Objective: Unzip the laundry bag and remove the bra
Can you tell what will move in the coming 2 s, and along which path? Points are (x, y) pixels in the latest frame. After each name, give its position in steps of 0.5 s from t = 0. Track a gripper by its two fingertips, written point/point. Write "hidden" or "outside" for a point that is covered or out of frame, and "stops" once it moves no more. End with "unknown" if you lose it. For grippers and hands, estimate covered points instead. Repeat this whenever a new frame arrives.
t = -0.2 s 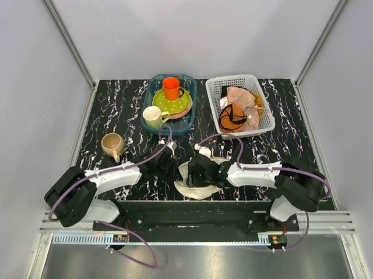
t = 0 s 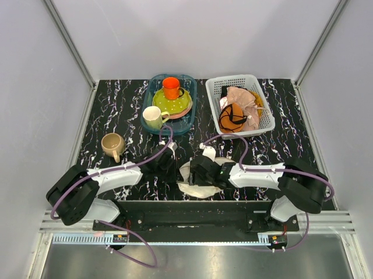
white mesh laundry bag: (205, 177) (203, 171) (199, 166) (187, 166) (185, 170)
robot's left gripper: (183, 180)/(183, 180) (185, 175)/(185, 175) (186, 156)/(186, 156) (163, 150)/(181, 155) (154, 146)/(173, 148)
robot's right gripper: (189, 180)/(201, 180) (195, 173)/(209, 174) (211, 154)/(222, 155) (228, 162)/(246, 168) (242, 162)/(261, 171)

